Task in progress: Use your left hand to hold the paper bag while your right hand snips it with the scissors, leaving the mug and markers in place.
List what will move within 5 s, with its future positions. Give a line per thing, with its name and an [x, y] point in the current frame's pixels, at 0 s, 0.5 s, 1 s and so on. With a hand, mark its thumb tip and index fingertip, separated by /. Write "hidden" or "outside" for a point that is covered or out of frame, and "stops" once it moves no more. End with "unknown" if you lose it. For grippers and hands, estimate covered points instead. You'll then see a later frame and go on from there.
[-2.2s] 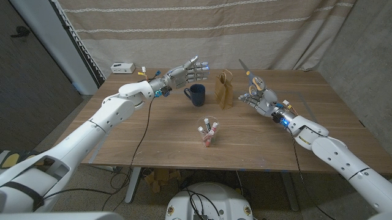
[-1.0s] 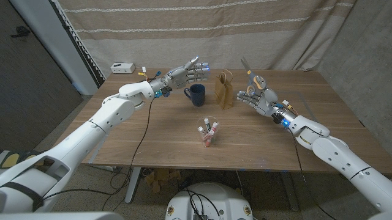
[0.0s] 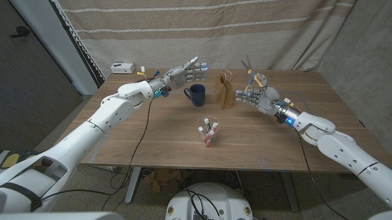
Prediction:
grey and orange scissors: [254, 77] [256, 77] [259, 79] [261, 81] stops
left robot hand: [197, 57]/[206, 64] [199, 57]/[206, 62] [200, 58]/[205, 61] [202, 58]/[206, 60] [204, 57]/[207, 57] [205, 58]/[206, 55] [206, 60]/[207, 55] [209, 63]/[209, 56] [213, 66]/[213, 56] [213, 69]/[213, 56] [214, 71]/[214, 55]
right robot hand: [258, 75]/[246, 92] [261, 76]/[249, 93] [265, 78]/[252, 94] [267, 80]/[254, 97] stops

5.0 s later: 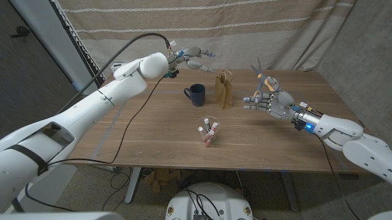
left robot hand: [214, 71]/[214, 55] [213, 74]/[216, 56] [213, 76]/[217, 56] [213, 77]/[219, 57] [212, 79]/[220, 58] [212, 81]/[222, 61] [213, 83]/[224, 62] [215, 85]/[227, 63] [215, 86]/[227, 65] stops

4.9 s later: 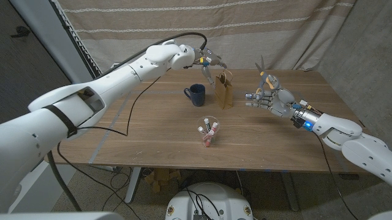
left robot hand: [214, 87]/[226, 67] [214, 90]/[225, 68] [214, 91]/[225, 70] [213, 91]/[225, 72] [213, 91]/[224, 73] [212, 90]/[223, 76] [211, 91]/[222, 77] [213, 94]/[222, 80] [215, 93]/[219, 83] [216, 91]/[218, 84] [215, 92]/[221, 82]

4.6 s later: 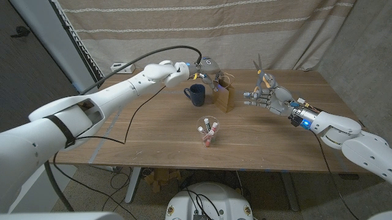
brown paper bag: [224, 94] [225, 95] [224, 95] [224, 95] [225, 97] [224, 98] [212, 100] [213, 100] [217, 98] [219, 95] [219, 89]
left robot hand: [216, 90]/[218, 84] [215, 93]/[222, 82] [214, 94]/[222, 82] [216, 94]/[220, 84] [216, 92]/[218, 87] [216, 88]/[217, 86] [213, 86]/[215, 87] [214, 84]/[216, 86] [216, 81]/[218, 82] [215, 78]/[218, 79] [212, 74]/[215, 74]

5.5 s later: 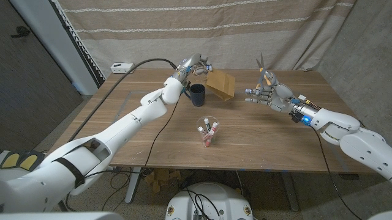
brown paper bag: [219, 83] [219, 79] [220, 76] [221, 73] [221, 70] [222, 66] [223, 63] [225, 62] [227, 62] [224, 60] [218, 57]
grey and orange scissors: [262, 75] [262, 75] [262, 75] [261, 76] [260, 75] [258, 74] [256, 74] [253, 73] [252, 73] [251, 73] [247, 74]
left robot hand: [208, 71]/[211, 70] [205, 69]/[208, 67] [204, 68]/[207, 66] [203, 68]/[206, 66] [202, 66]/[206, 63] [203, 64]/[206, 60] [205, 63]/[208, 60] [207, 63]/[210, 59] [209, 64]/[212, 60] [206, 62]/[208, 58] [200, 61]/[202, 57]
right robot hand: [266, 73]/[257, 91] [266, 72]/[257, 90] [266, 72]/[256, 91] [265, 73]/[255, 91] [264, 73]/[255, 91] [262, 72]/[254, 91] [260, 71]/[252, 90] [257, 71]/[249, 90] [257, 71]/[249, 90] [255, 71]/[248, 90] [252, 72]/[244, 91]

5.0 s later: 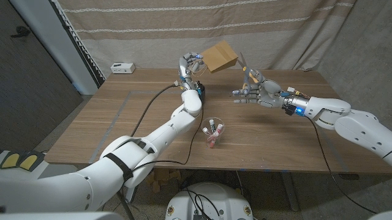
grey and orange scissors: [247, 74] [243, 74] [238, 75] [234, 73] [230, 73] [225, 74] [222, 74] stops
right robot hand: [252, 72]/[244, 91] [247, 73]/[241, 91] [242, 73]/[237, 92] [238, 72]/[234, 91] [234, 71]/[230, 90] [230, 71]/[226, 91] [227, 72]/[224, 91] stops

